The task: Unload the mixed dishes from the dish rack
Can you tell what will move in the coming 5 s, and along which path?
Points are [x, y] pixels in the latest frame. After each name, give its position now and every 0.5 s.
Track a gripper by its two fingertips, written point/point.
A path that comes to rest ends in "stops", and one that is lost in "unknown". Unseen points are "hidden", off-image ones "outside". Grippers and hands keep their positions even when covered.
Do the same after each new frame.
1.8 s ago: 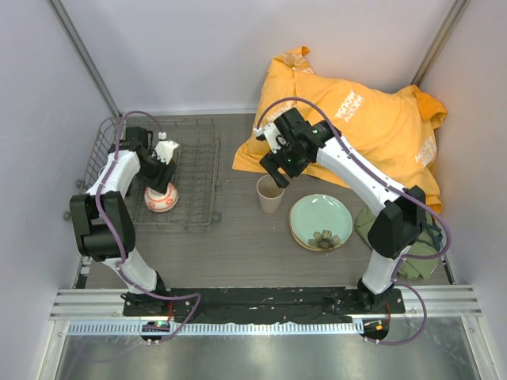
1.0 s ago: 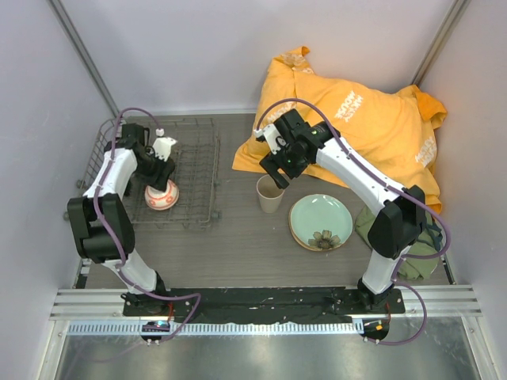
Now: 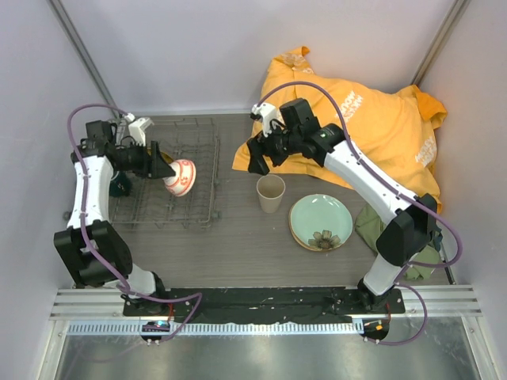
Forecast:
orange and white patterned bowl: [181, 177] [179, 171] [181, 174] [181, 171] [181, 171] [180, 172] [179, 171] [179, 167] [184, 170] [201, 163] [218, 156]
robot's left gripper: [166, 170]/[175, 172] [165, 166]/[170, 166] [168, 164]/[170, 166] [168, 164]/[171, 167] [168, 164]/[171, 167] [169, 165]/[171, 168] [168, 165]/[171, 169] [169, 165]/[171, 169] [165, 163]/[170, 171] [158, 163]/[163, 170] [155, 158]/[160, 163]
robot's right gripper: [249, 170]/[263, 155] [230, 163]/[242, 150] [216, 161]/[226, 153] [202, 161]/[208, 154] [196, 168]/[202, 165] [188, 176]/[193, 173] [182, 174]/[184, 172] [181, 172]/[181, 172] [185, 176]/[185, 176] [200, 175]/[200, 175] [218, 160]/[219, 159]

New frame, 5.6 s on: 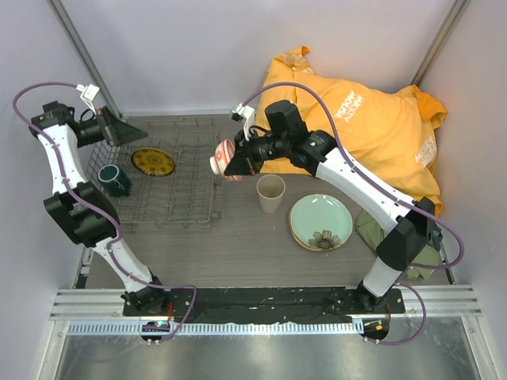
orange and white patterned bowl: [226, 160] [233, 168] [245, 186] [254, 204] [264, 218] [267, 226] [268, 229] hidden hidden hidden hidden
robot's left gripper: [143, 131]/[147, 132] [135, 125]/[141, 113] [125, 112]/[139, 99] [125, 122]/[150, 117] [125, 136]/[151, 132] [125, 138]/[152, 134] [126, 140]/[152, 136] [127, 143]/[154, 139] [127, 144]/[153, 141] [124, 145]/[151, 149] [126, 140]/[148, 157]
robot's right gripper: [226, 172]/[226, 171] [230, 178]/[231, 178] [246, 197]/[247, 196] [259, 227]/[259, 227] [267, 236]/[268, 235] [272, 242]/[272, 242] [273, 244]/[273, 243] [273, 244]/[273, 244] [272, 247]/[273, 240] [272, 251]/[274, 233] [271, 252]/[274, 231]

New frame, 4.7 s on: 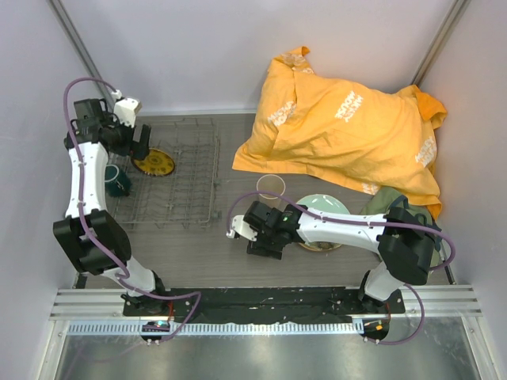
yellow patterned plate: [153, 161] [153, 161] [153, 161] [153, 161] [153, 161] [153, 161] [154, 158] [153, 146] [172, 149] [193, 164] [210, 181]
robot's left gripper: [123, 142]/[149, 152] [130, 143]/[148, 164] [136, 140]/[147, 165] [143, 139]/[150, 163] [146, 141]/[150, 156] [147, 150]/[148, 152] [146, 149]/[146, 149] [142, 135]/[143, 136] [153, 137]/[154, 138] [175, 157]/[176, 158] [193, 172]/[194, 172]
robot's right gripper: [271, 252]/[274, 231] [271, 252]/[274, 231] [271, 252]/[274, 231] [271, 252]/[274, 232] [271, 252]/[273, 232] [271, 252]/[273, 232] [271, 251]/[273, 232] [271, 251]/[273, 232] [261, 239]/[264, 217] [251, 205]/[258, 183] [239, 187]/[248, 166]

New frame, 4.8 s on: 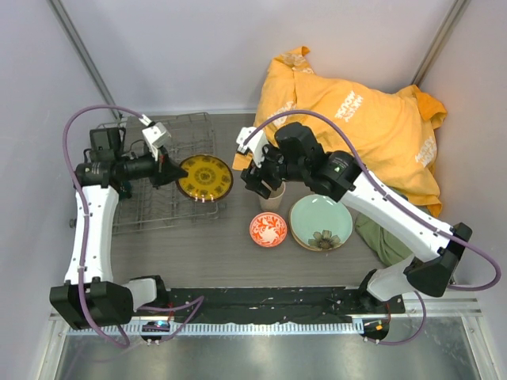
yellow patterned plate: [204, 178] [215, 184] [220, 189] [237, 185] [286, 172] [310, 193] [321, 211] [324, 220] stops
robot's left gripper: [187, 172]/[188, 172] [200, 177]/[201, 177] [203, 182]/[203, 183] [196, 170]/[209, 194] [193, 167]/[208, 189] [191, 169]/[207, 190] [192, 174]/[207, 193] [192, 178]/[207, 196] [192, 180]/[207, 198] [184, 179]/[201, 197] [175, 178]/[194, 196]
robot's right gripper: [246, 186]/[256, 165] [234, 190]/[242, 171] [233, 184]/[235, 180] [250, 177]/[250, 175] [306, 166]/[307, 165] [331, 189]/[332, 189] [334, 209]/[335, 209] [335, 218]/[336, 218] [334, 219]/[339, 218] [335, 216]/[344, 214] [333, 217]/[343, 215]

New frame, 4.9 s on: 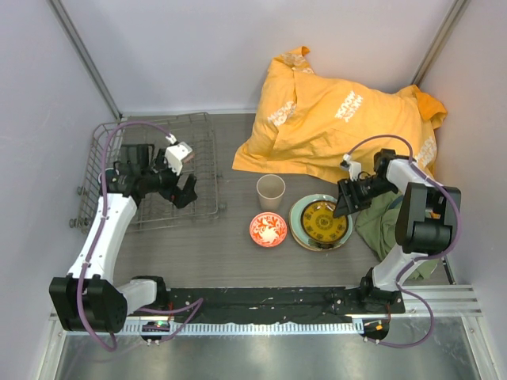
robot's left gripper: [178, 178]/[197, 196] [160, 175]/[183, 191] [139, 166]/[164, 181] [106, 167]/[134, 171] [113, 193]/[139, 191] [112, 194]/[138, 190] [112, 196]/[137, 190] [110, 197]/[132, 190] [113, 196]/[126, 193] [118, 199]/[124, 198] [119, 199]/[123, 198]

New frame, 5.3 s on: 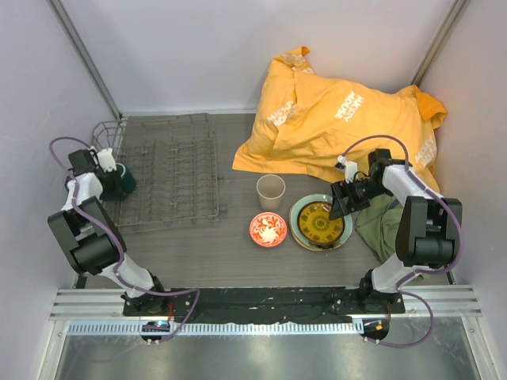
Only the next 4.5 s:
dark green mug: [120, 179] [127, 146] [153, 135] [174, 140] [173, 146] [164, 152] [157, 159] [168, 169] [177, 175] [184, 179]
robot's left gripper: [122, 196]/[125, 195] [128, 166]/[131, 166] [149, 154]/[150, 153] [184, 146]/[184, 144] [187, 146]/[187, 145] [170, 160]/[173, 160] [170, 166]/[173, 167] [179, 175]/[182, 176] [180, 187]/[182, 189] [181, 191]/[182, 193]
robot's right gripper: [330, 218]/[344, 213] [330, 210]/[345, 202] [303, 183]/[317, 170] [259, 160]/[273, 144] [248, 157]/[263, 142] [248, 161]/[263, 145] [247, 165]/[262, 148] [248, 169]/[262, 152] [248, 172]/[263, 154] [250, 175]/[264, 157]

